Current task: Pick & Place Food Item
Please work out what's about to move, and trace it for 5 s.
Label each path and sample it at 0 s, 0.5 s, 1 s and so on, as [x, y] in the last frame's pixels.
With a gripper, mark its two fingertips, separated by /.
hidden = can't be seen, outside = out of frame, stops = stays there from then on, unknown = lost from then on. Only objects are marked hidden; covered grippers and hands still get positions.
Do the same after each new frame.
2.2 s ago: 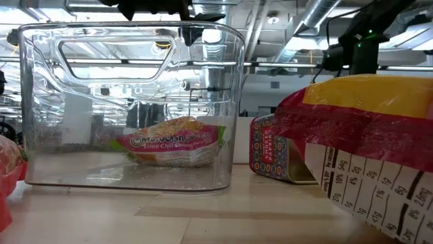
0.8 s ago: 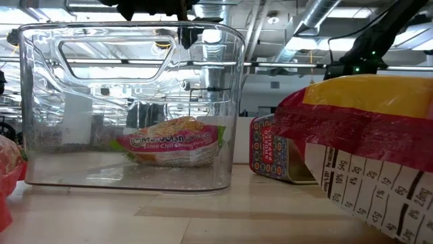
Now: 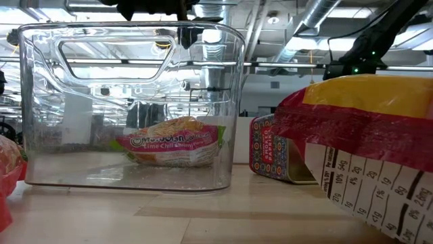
robot's left gripper: [221, 17]/outside [221, 16]/outside [222, 16]/outside [222, 15]/outside [222, 15]/outside [222, 15]/outside [222, 15]/outside [223, 15]/outside [230, 4]/outside stops
robot's right gripper: [342, 140]/[357, 144] [340, 131]/[355, 135] [335, 133]/[344, 135] [339, 136]/[340, 136] [337, 146]/[337, 146] [347, 137]/[347, 137] [331, 116]/[331, 116] [309, 12]/[309, 13] outside/[321, 14] outside/[321, 15] outside

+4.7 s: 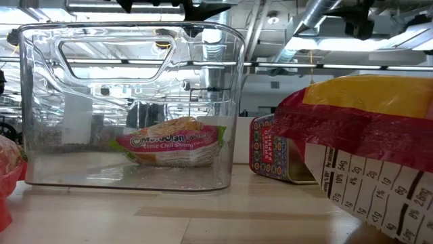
robot's left gripper: [230, 4]/outside [230, 2]/outside [230, 1]/outside outside outside stops
robot's right gripper: outside/[324, 12] outside outside outside outside outside outside outside outside outside outside

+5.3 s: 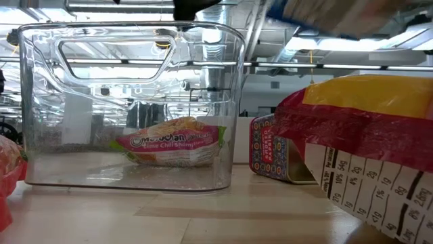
blue soy sauce ramen packet: [338, 5] [276, 13] [215, 20] [153, 27] [164, 38] [166, 34] [155, 48] [158, 56] [164, 66] [153, 89] [137, 142]
robot's left gripper: [218, 0]/outside [176, 27]/[183, 7] [152, 35]/[167, 20] [149, 37]/[164, 22] [142, 33]/[156, 18] stops
robot's right gripper: outside outside outside [161, 5]/[161, 5] [168, 15]/[168, 15] [174, 3]/[174, 3] [169, 8]/[169, 8] [169, 21]/[169, 21] [176, 30]/[176, 30] [167, 50]/[167, 50] [167, 59]/[167, 59]

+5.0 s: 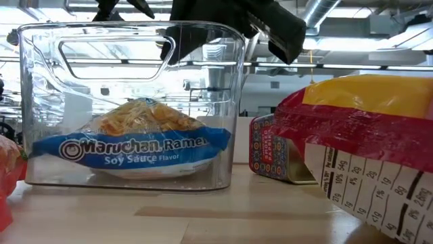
dark red and yellow ramen packet: [382, 149] [382, 149] [382, 149] [382, 149] [382, 149] [382, 149] [382, 149] [390, 139] [383, 150] [364, 158] [357, 89]
robot's left gripper: [140, 33]/[155, 19] [143, 33]/[156, 18] [152, 24]/[156, 2] [154, 19]/outside [158, 13]/outside stops
robot's right gripper: [167, 59]/[167, 59] [185, 23]/[185, 23] outside outside outside outside outside outside outside outside outside

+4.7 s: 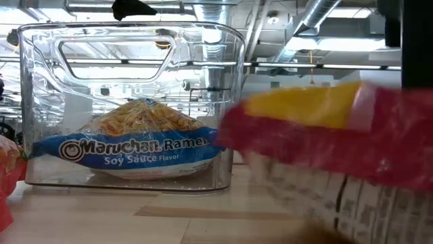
dark red and yellow ramen packet: [355, 156] [359, 44] hidden hidden hidden [171, 38] [178, 81] [178, 104] [173, 116] [172, 124] [172, 124]
robot's left gripper: [157, 13]/outside [157, 13]/outside [157, 13]/outside [154, 19]/outside stops
robot's right gripper: [428, 84]/[428, 84] outside outside outside outside [180, 17]/[180, 17] [181, 57]/[181, 57] [186, 81]/[186, 81] [187, 96]/[187, 96] [178, 110]/[178, 110] [168, 94]/[182, 101]

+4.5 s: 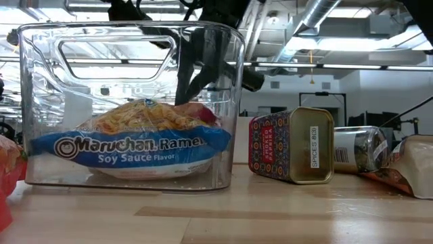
robot's left gripper: [153, 21]/[155, 0] [153, 21]/[155, 0] [153, 20]/outside [153, 8]/outside outside outside outside outside outside outside outside
robot's right gripper: [178, 110]/[178, 110] [168, 94]/[182, 101] [182, 34]/[206, 49] outside outside outside outside outside outside outside outside

